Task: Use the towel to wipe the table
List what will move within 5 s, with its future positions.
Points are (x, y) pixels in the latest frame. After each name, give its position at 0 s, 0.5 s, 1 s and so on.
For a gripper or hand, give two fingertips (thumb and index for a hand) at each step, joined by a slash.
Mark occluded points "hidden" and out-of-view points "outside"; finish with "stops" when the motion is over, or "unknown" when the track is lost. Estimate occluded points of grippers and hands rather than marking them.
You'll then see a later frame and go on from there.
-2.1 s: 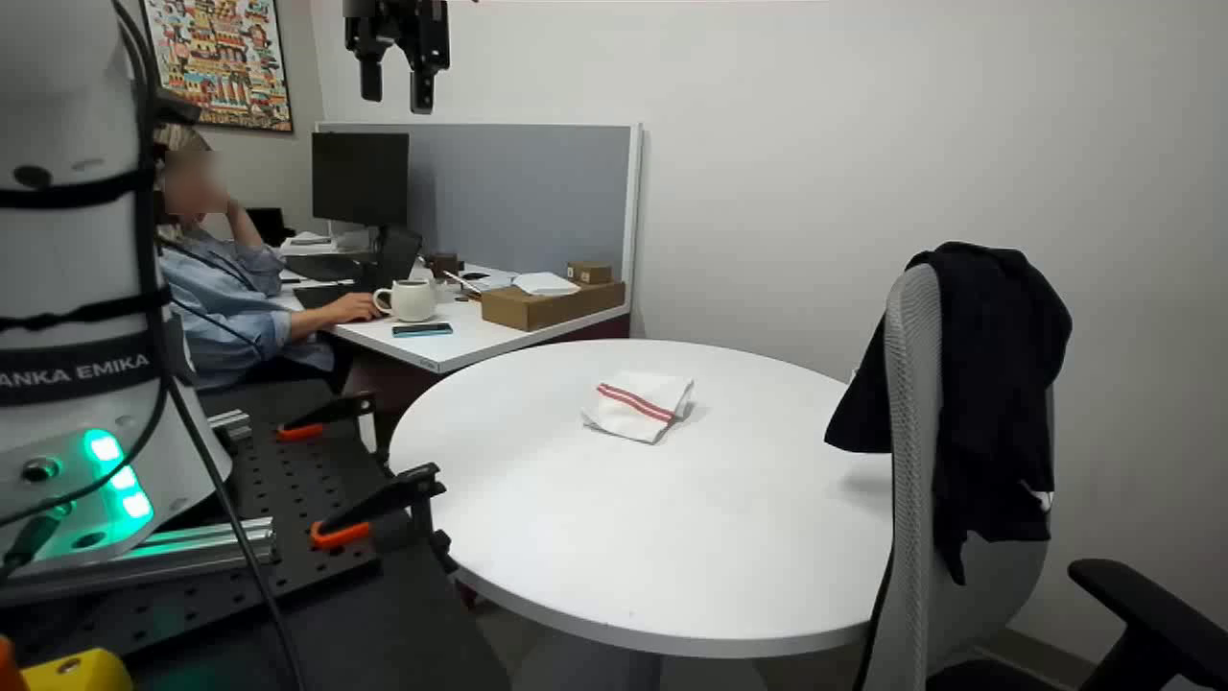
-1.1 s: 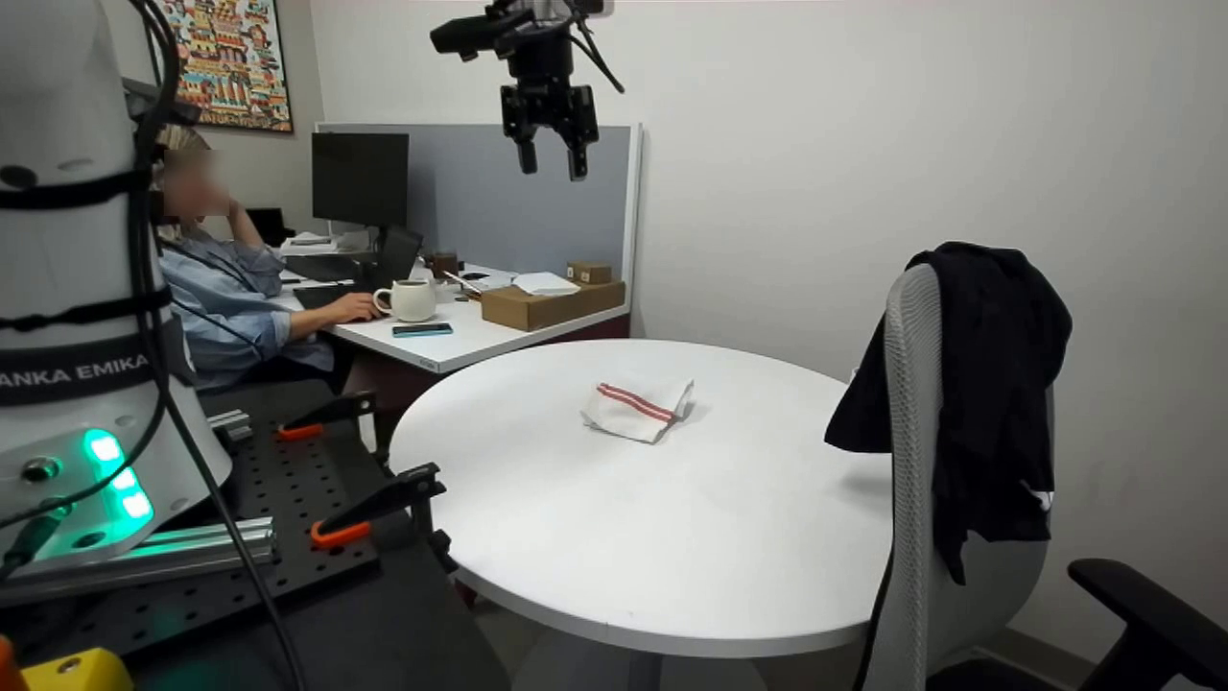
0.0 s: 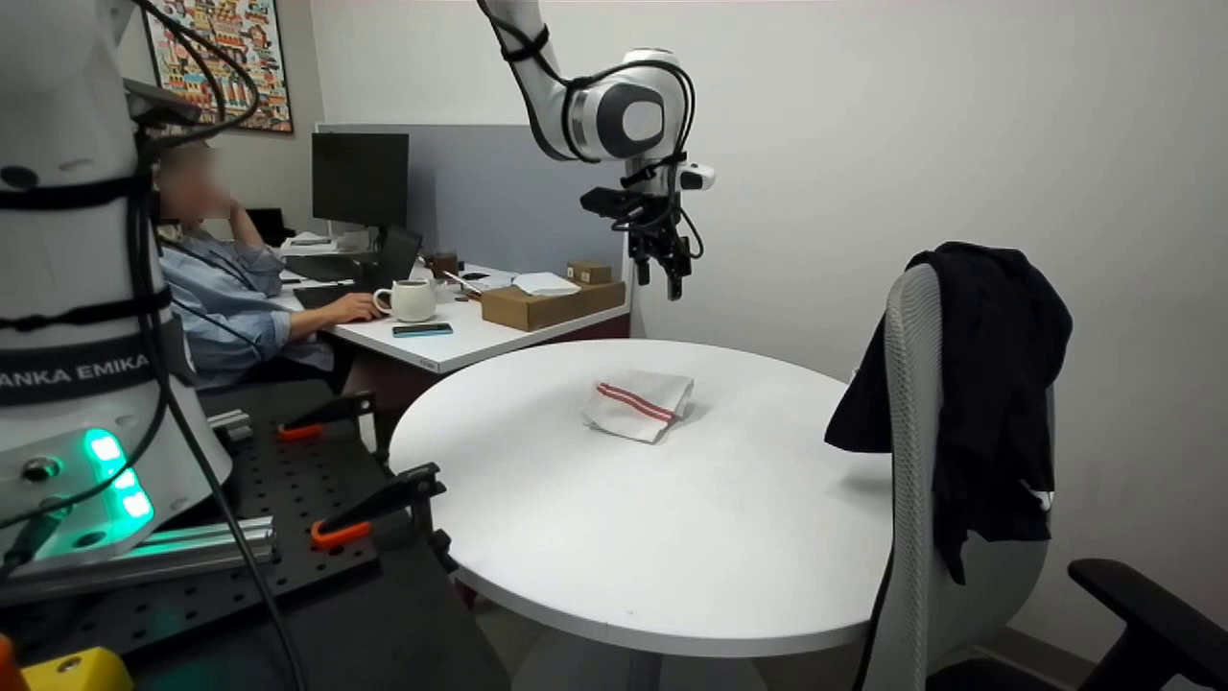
white towel with red stripes: (639, 405) (639, 405) (639, 405) (638, 408) (636, 413) (634, 419) (628, 421) (623, 423) (640, 437) (674, 460) (703, 481)
hand on the left: (217, 196)/(211, 173) (218, 191)/(214, 166) (220, 186)/(216, 160) (222, 185)/(219, 158) (225, 185)/(223, 159) (227, 186)/(227, 161) (228, 186)/(227, 161) (226, 186)/(225, 162) (223, 193)/(226, 176) (202, 213)/(207, 200) (202, 215)/(206, 200)
gripper: (674, 299)/(645, 285) (666, 346)/(640, 331) (663, 375)/(637, 358) (652, 395)/(627, 378) (662, 423)/(648, 413) (652, 427)/(652, 427) (642, 424)/(629, 417) (626, 419)/(623, 417) (648, 426)/(645, 424) (680, 446)/(677, 444) (679, 465)/(676, 462)

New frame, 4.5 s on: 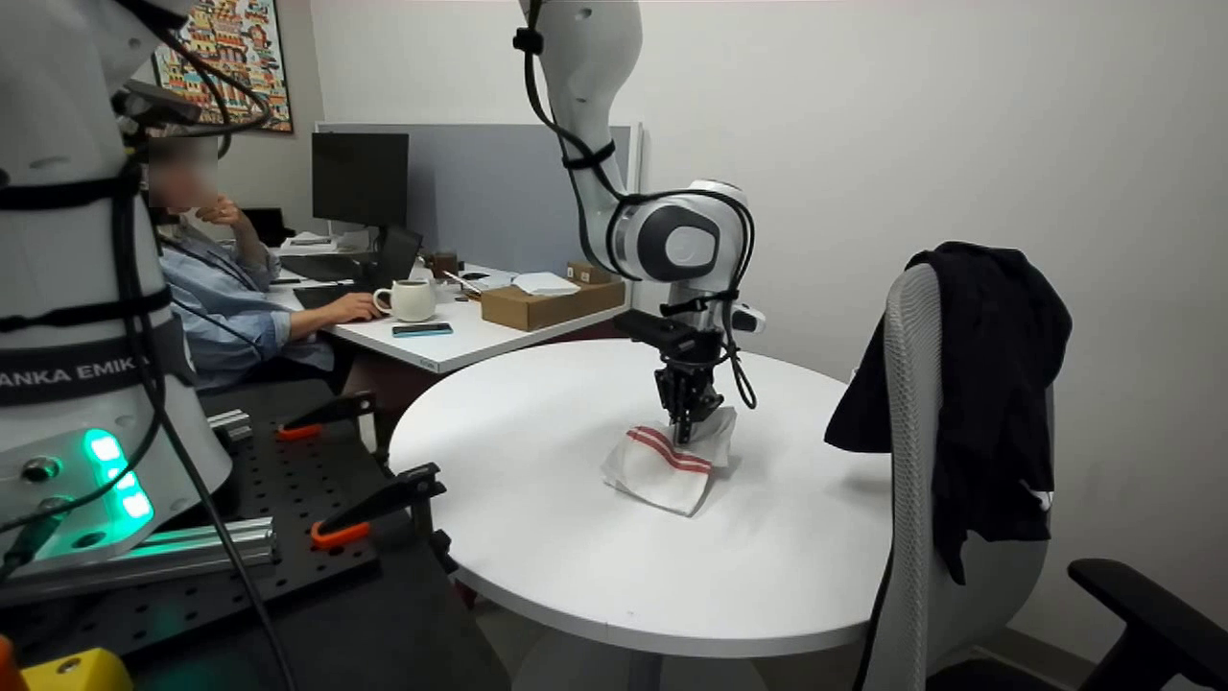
white towel with red stripes: (672, 459) (701, 480) (731, 501) (742, 515) (680, 496) (619, 478) (654, 441) (740, 476) (702, 541) (608, 504) (605, 465)
gripper: (679, 443)/(676, 441) (678, 466)/(675, 464) (713, 453)/(710, 451) (759, 519)/(755, 516) (672, 530)/(668, 527) (610, 480)/(606, 478) (659, 436)/(656, 435) (751, 460)/(747, 459) (710, 533)/(706, 530) (608, 507)/(604, 505) (601, 458)/(597, 456)

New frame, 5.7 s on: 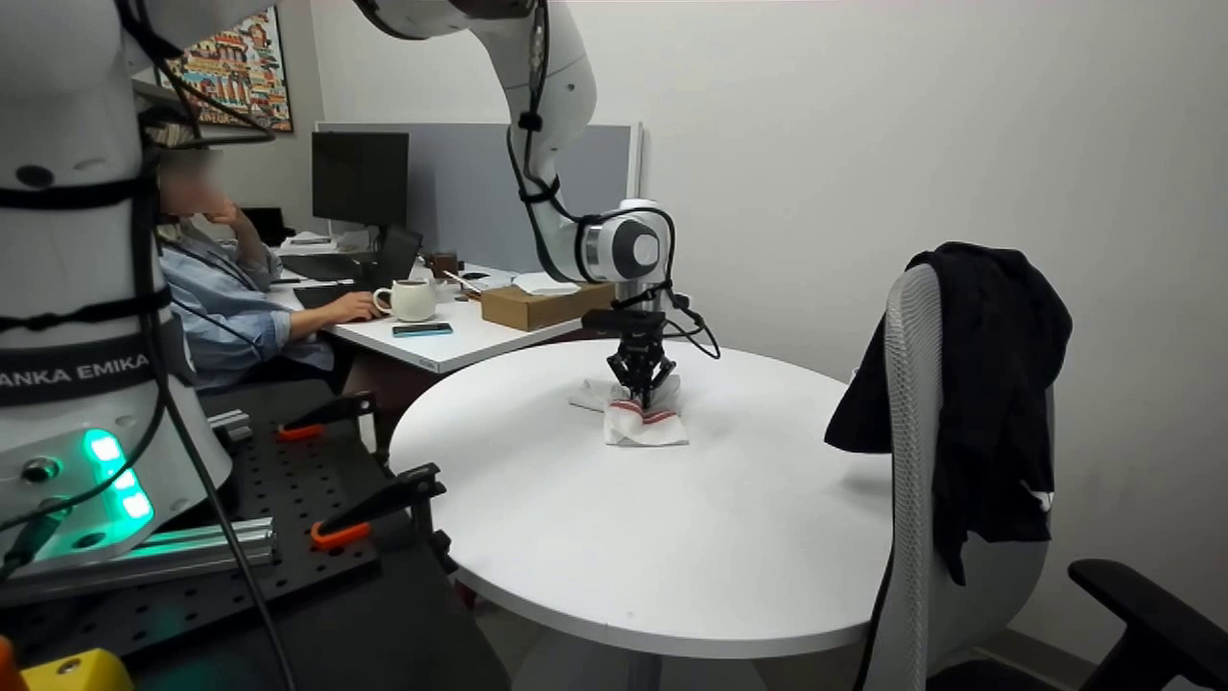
white towel with red stripes: (635, 407) (646, 397) (641, 393) (558, 393) (553, 417) (600, 458) (602, 468) (522, 450) (561, 455) (608, 469) (629, 493)
hand on the left: (203, 215)/(203, 196) (202, 213)/(202, 194) (203, 215)/(203, 196) (203, 215)/(203, 196) (203, 215)/(205, 196) (229, 190)/(228, 169) (207, 195)/(201, 169) (188, 203)/(188, 184) (190, 201)/(186, 177) stops
gripper: (642, 411)/(638, 411) (654, 400)/(651, 400) (647, 399)/(643, 398) (562, 391)/(558, 390) (562, 411)/(559, 410) (612, 446)/(608, 445) (618, 456)/(613, 455) (524, 438)/(520, 437) (534, 426)/(529, 425) (624, 459)/(619, 458) (663, 477)/(658, 475)

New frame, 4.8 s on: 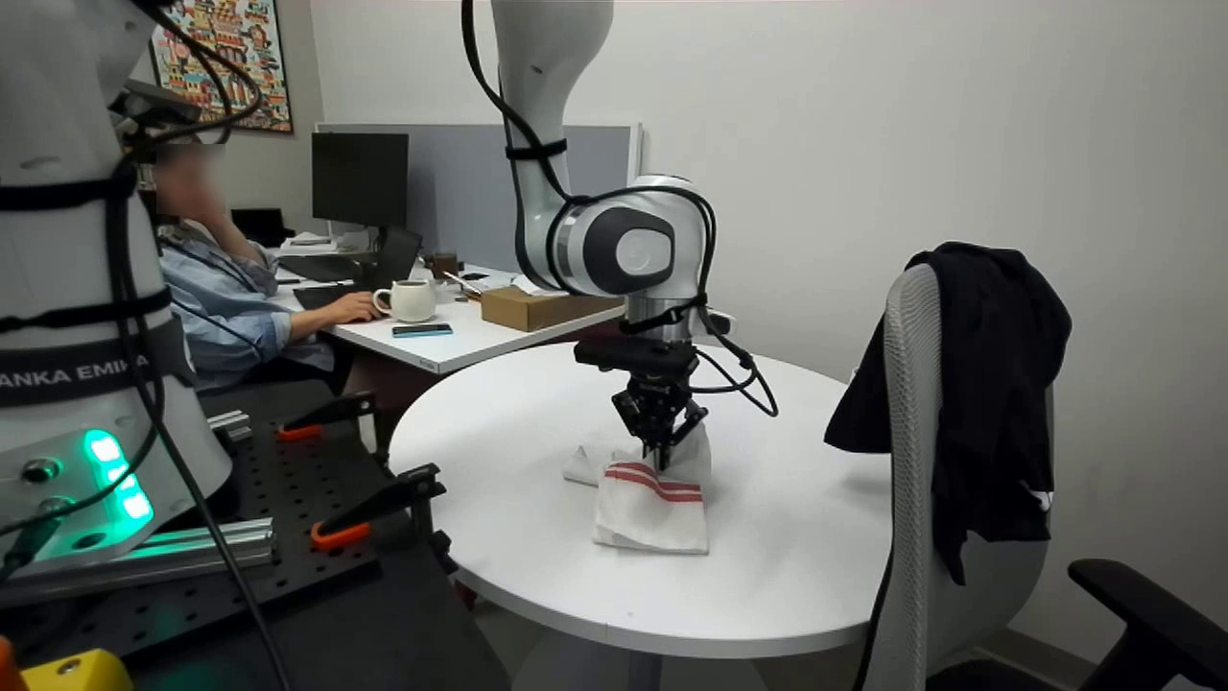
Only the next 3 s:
white towel with red stripes: (647, 488) (598, 498) (497, 461) (547, 463) (595, 465) (622, 472) (649, 478)
gripper: (658, 470)/(654, 469) (607, 485)/(603, 484) (503, 451)/(499, 450) (526, 429)/(522, 428) (614, 463)/(610, 461) (670, 458)/(653, 452) (651, 393)/(611, 381)

